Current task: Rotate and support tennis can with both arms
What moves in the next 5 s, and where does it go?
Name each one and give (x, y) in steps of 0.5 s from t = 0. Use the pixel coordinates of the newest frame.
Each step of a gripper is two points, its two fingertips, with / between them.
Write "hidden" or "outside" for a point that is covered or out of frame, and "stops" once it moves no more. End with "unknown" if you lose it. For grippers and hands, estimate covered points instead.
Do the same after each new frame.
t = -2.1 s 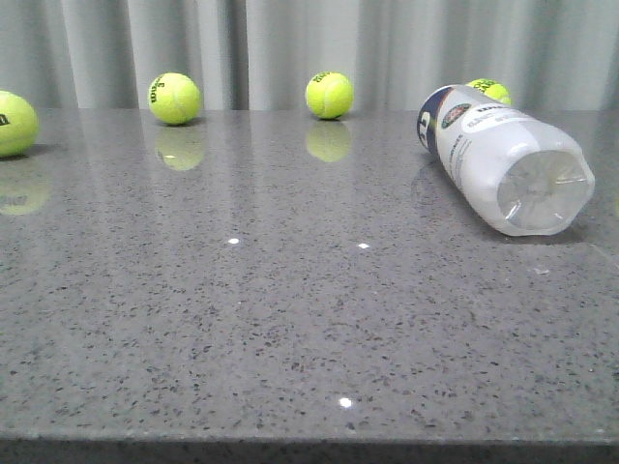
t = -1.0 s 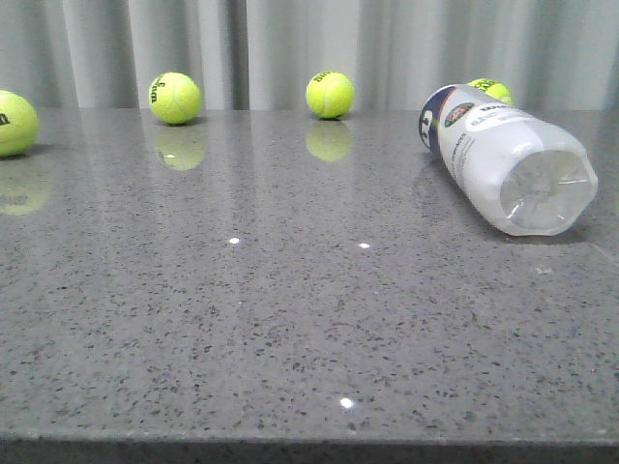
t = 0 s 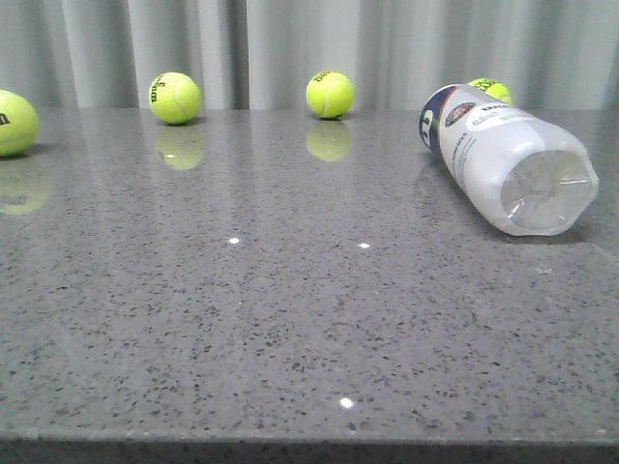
clear Wilson tennis can: (507, 159) (507, 159) (517, 158) (527, 157) (517, 107) (417, 42) (323, 85) (324, 144) stops
right black gripper: outside (531, 22)/(617, 10) (504, 70)/(595, 58) (477, 118)/(573, 106) (453, 100)/(532, 88) (371, 54)/(405, 46) (299, 124)/(316, 109) (303, 180)/(311, 160) (305, 168)/(310, 147) (307, 157)/(309, 134) (309, 126)/(308, 104)

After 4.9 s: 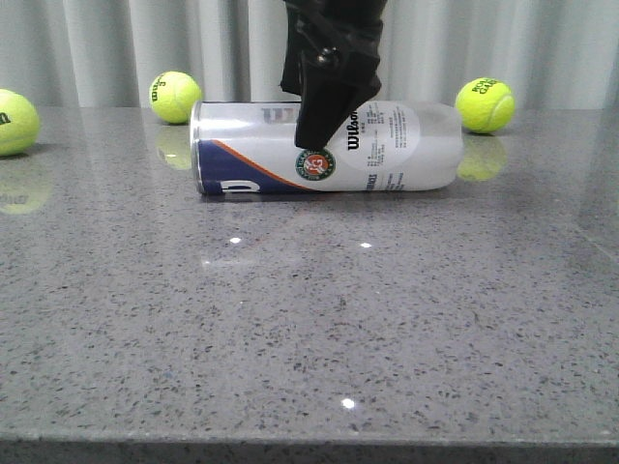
right black gripper: (309, 148)/(308, 124) (309, 41)/(309, 27) outside outside outside outside outside outside outside outside outside

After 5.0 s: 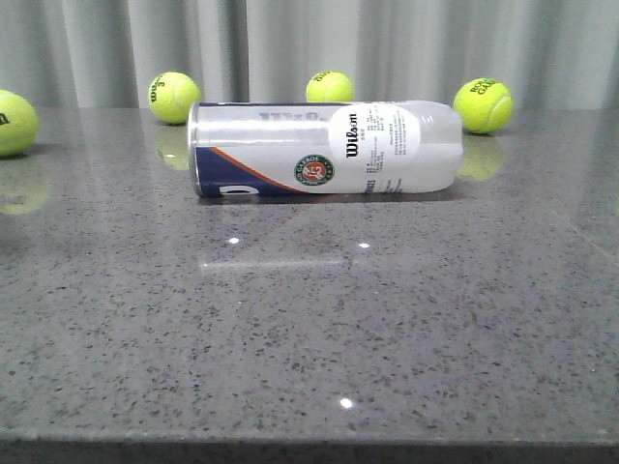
clear Wilson tennis can: (324, 148) (324, 148) (324, 148) (324, 148) (324, 148) (323, 142) (323, 134) (322, 127) (193, 61) (84, 14) (57, 47)
left black gripper: outside outside (156, 8)/(94, 96) (176, 20)/(123, 112) (210, 41)/(173, 140) (228, 52)/(202, 128) (242, 61)/(227, 106) (256, 70)/(251, 85) outside outside outside

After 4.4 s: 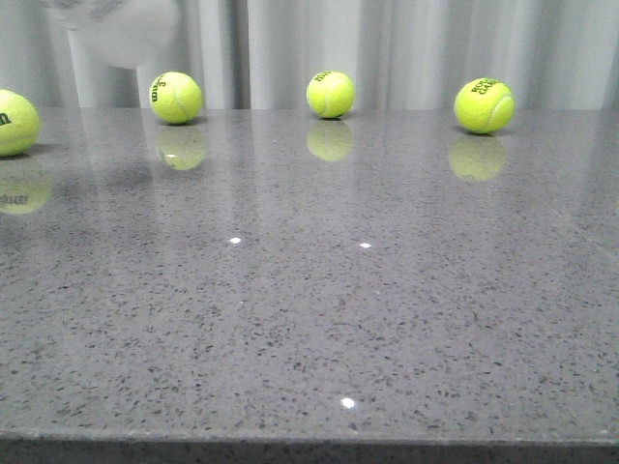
clear Wilson tennis can: (89, 8) (62, 40) (35, 73) (30, 86) (69, 68) (92, 72) (98, 75) (104, 78) stops

